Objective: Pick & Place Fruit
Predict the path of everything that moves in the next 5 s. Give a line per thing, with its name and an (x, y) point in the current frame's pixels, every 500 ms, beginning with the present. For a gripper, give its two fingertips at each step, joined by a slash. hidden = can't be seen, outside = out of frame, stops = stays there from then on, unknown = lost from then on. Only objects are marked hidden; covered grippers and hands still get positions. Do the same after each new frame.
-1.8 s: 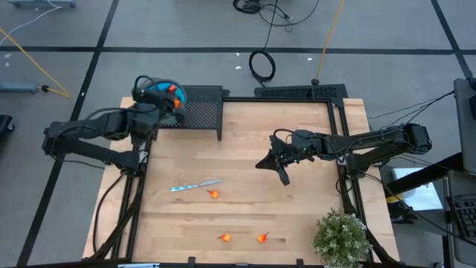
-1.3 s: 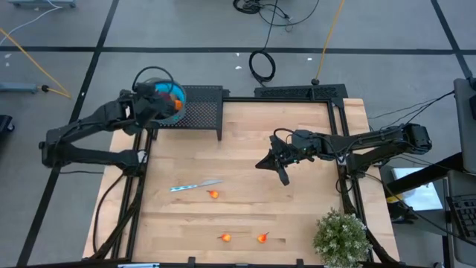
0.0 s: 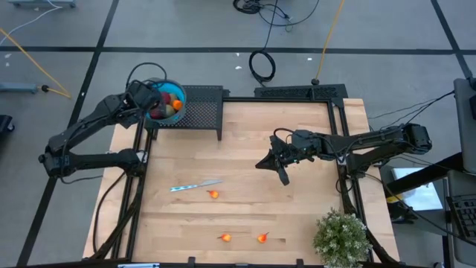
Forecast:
robot's left gripper: (143, 100)/(147, 100) (149, 101)/(154, 102) (145, 99)/(154, 100) (163, 105)/(170, 107) (186, 132)/(187, 133) (204, 155)/(204, 155) (215, 170)/(215, 170) (220, 174)/(220, 174) (225, 186)/(225, 186) (217, 195)/(217, 195) (215, 195)/(215, 196)
robot's right gripper: (255, 167)/(255, 166) (255, 167)/(255, 166) (255, 167)/(255, 167) (256, 167)/(256, 167) (256, 166)/(256, 166) (267, 163)/(267, 163) (289, 160)/(289, 160) (302, 156)/(302, 156) (305, 154)/(305, 154) stops

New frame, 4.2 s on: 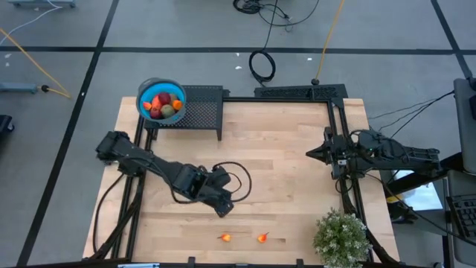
small yellow-red pear: hidden hidden hidden hidden hidden hidden hidden hidden (229, 168) (243, 168) (235, 170)
robot's left gripper: (223, 191)/(223, 191) (214, 197)/(214, 197) (216, 192)/(216, 196) (213, 186)/(211, 197) (215, 190)/(212, 202) (216, 191)/(212, 203) (215, 194)/(212, 200) (218, 186)/(217, 193) (233, 166)/(234, 173) (249, 164)/(248, 172) (238, 165)/(233, 175)

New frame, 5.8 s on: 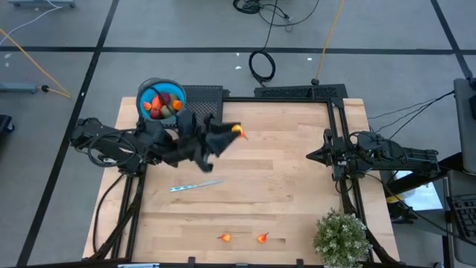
small yellow-red pear: (238, 131) (239, 133) (234, 137) hidden hidden hidden hidden hidden hidden (152, 95) hidden
robot's left gripper: (240, 124)/(240, 130) (236, 112)/(236, 115) (237, 134)/(241, 138) (210, 125)/(215, 129) (175, 99)/(181, 102) (148, 87)/(155, 90) (150, 89)/(156, 91) (153, 91)/(159, 93) (151, 90)/(160, 93) (153, 80)/(162, 83) (178, 99)/(182, 102)

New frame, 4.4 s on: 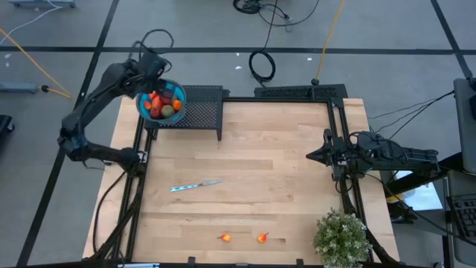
robot's left gripper: (151, 82)/(161, 86) (174, 94)/(179, 97) (193, 122)/(196, 125) (205, 157)/(208, 161) (212, 202)/(215, 205) (226, 237)/(226, 242) (226, 238)/(225, 243) (226, 231)/(225, 241) (230, 231)/(227, 246) (229, 232)/(226, 245) (227, 234)/(226, 242)

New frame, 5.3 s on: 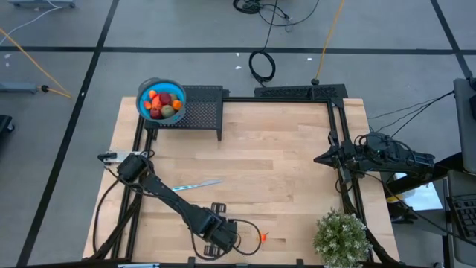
small yellow-red pear: hidden hidden hidden (235, 214) (222, 215) (231, 218) (227, 201) hidden hidden hidden hidden
robot's left gripper: (222, 228)/(221, 234) (227, 200)/(227, 207) (243, 184)/(244, 192) (243, 212)/(238, 222) (227, 214)/(221, 225) (240, 222)/(234, 230) (226, 197)/(228, 202) (201, 168)/(203, 174) (190, 140)/(191, 147) (171, 107)/(174, 113) (151, 84)/(157, 88)

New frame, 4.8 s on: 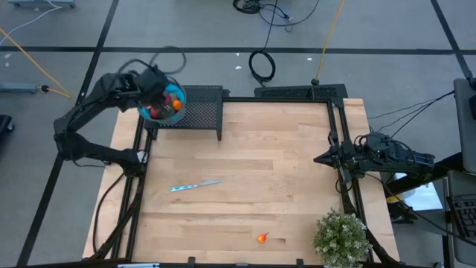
robot's left gripper: (157, 92)/(162, 96) (152, 81)/(157, 83) (157, 84)/(162, 86) (156, 88)/(161, 91) (156, 88)/(161, 91) (154, 87)/(162, 91) (152, 78)/(161, 83) (168, 82)/(175, 89) (180, 92)/(185, 102) (195, 119)/(198, 130) (194, 136)/(196, 147)
robot's right gripper: (314, 161)/(314, 161) (314, 161)/(314, 161) (314, 161)/(314, 161) (314, 161)/(314, 161) (314, 161)/(314, 161) (314, 161)/(314, 161) (314, 161)/(314, 161) (315, 160)/(315, 160) (317, 157)/(317, 157) (307, 156)/(307, 156) (293, 174)/(293, 174)

